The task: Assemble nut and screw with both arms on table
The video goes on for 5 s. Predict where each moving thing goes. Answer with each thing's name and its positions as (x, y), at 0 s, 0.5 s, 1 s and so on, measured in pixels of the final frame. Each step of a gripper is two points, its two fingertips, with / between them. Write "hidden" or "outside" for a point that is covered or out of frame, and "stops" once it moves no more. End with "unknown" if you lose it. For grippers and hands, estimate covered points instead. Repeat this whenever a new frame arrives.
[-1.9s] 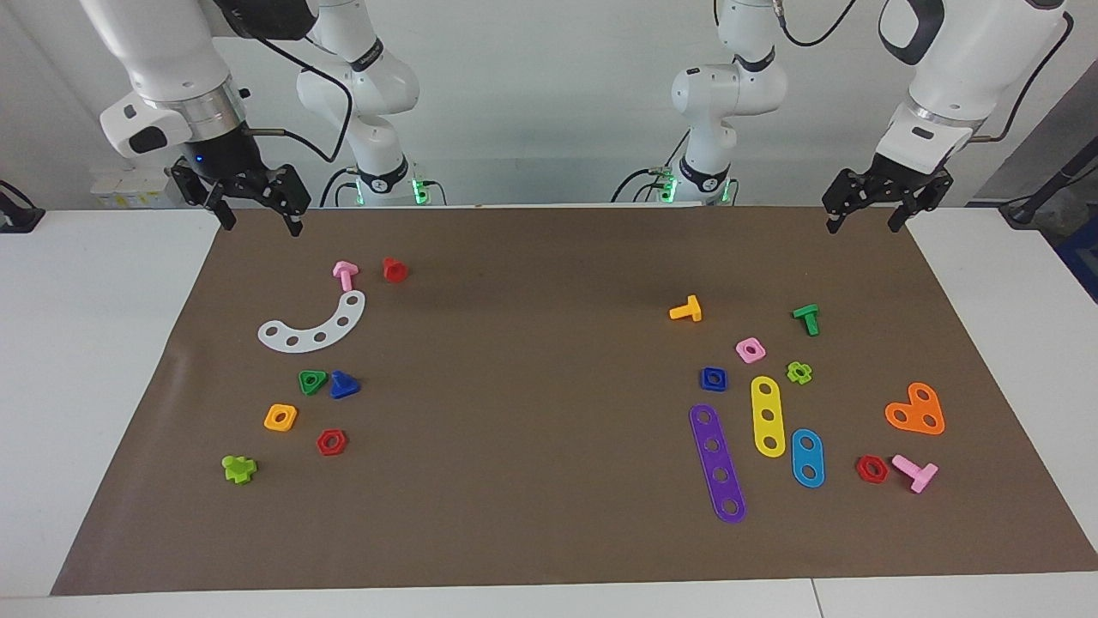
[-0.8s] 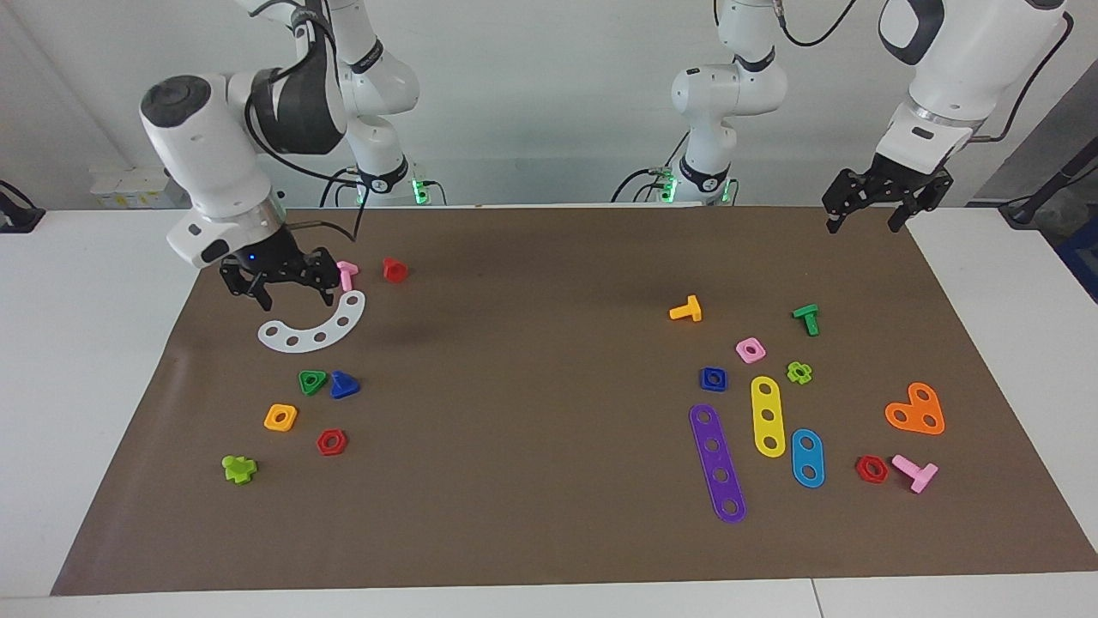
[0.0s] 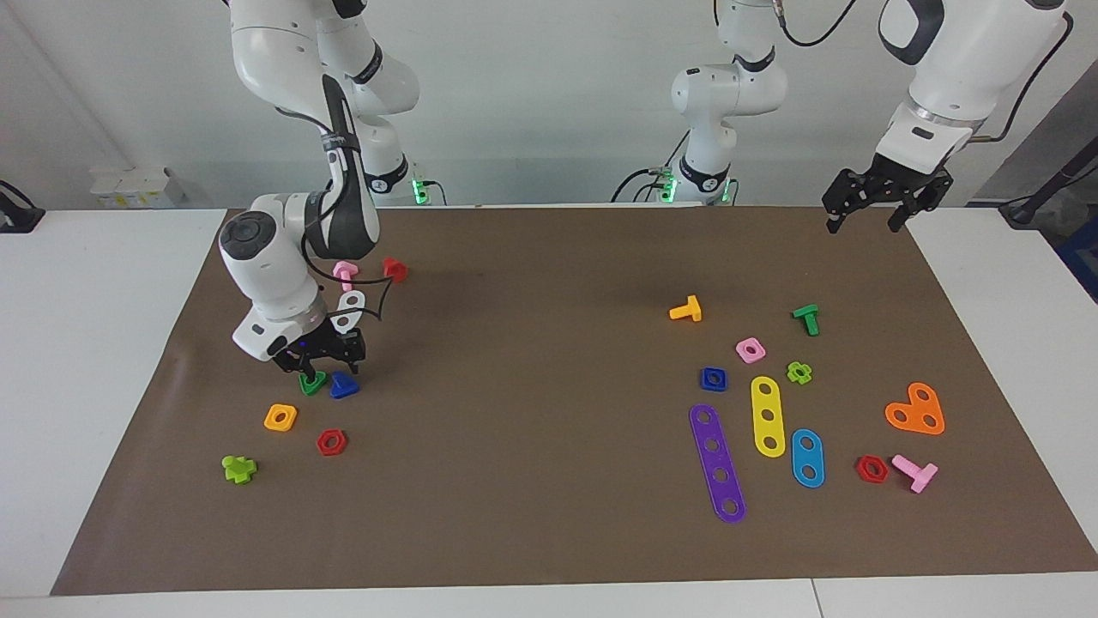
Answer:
blue triangular-head screw: (343, 385) (343, 385) (343, 385) (340, 382) (370, 372) (479, 354) (557, 372) (564, 382) stops
robot's left gripper: (836, 227)/(894, 225) (836, 227)/(894, 225) (836, 227)/(894, 225) (834, 227)/(892, 226) (834, 228)/(892, 226) (834, 228)/(891, 226) (823, 238)/(879, 237) (778, 292)/(828, 295) (721, 350)/(765, 356) (702, 382)/(740, 389) (700, 376)/(733, 384)
robot's right gripper: (312, 377)/(354, 370) (324, 384)/(349, 380) (329, 385)/(346, 382) (332, 386)/(342, 384) (332, 368)/(343, 368) (479, 351)/(490, 352) (553, 372)/(563, 373) (551, 373)/(578, 376) (480, 358)/(532, 369) (318, 318)/(376, 330) (247, 249)/(306, 261)

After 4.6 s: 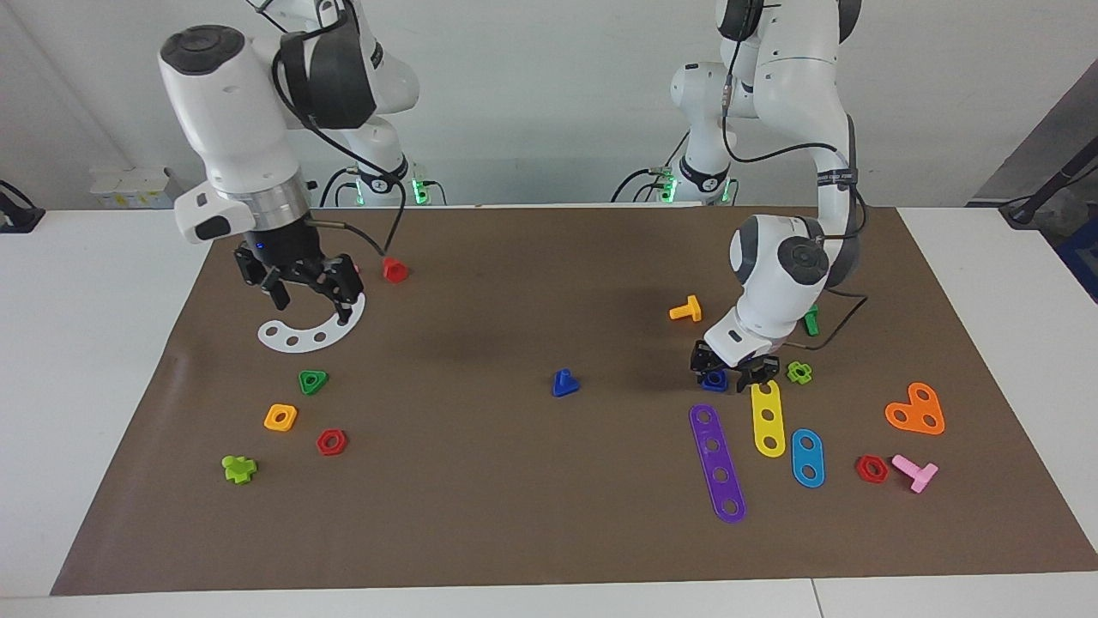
blue square nut: (712, 379) (712, 379) (712, 379) (712, 384) (647, 371) (584, 364) (571, 368) stops
robot's left gripper: (701, 380)/(738, 388) (699, 376)/(732, 383) (703, 377)/(727, 382) (706, 381)/(729, 385) (634, 371)/(658, 371) (568, 363)/(591, 363) (556, 370)/(579, 370) stops
robot's right gripper: (290, 307)/(349, 319) (244, 241)/(304, 252) (234, 226)/(295, 236) (213, 223)/(274, 233) (223, 220)/(283, 229) stops

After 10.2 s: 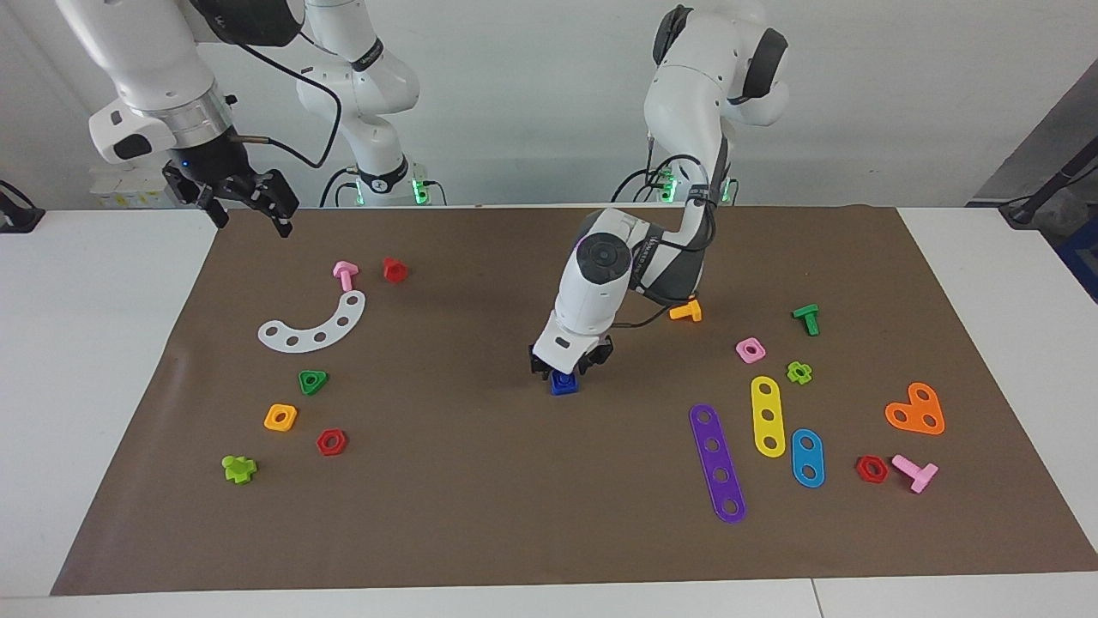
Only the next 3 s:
robot's left gripper: (545, 376)/(578, 371) (560, 379)/(607, 369) (697, 354)/(746, 344) (804, 309)/(854, 308) (823, 239)/(879, 235) (825, 228)/(883, 224) (828, 231)/(886, 226)

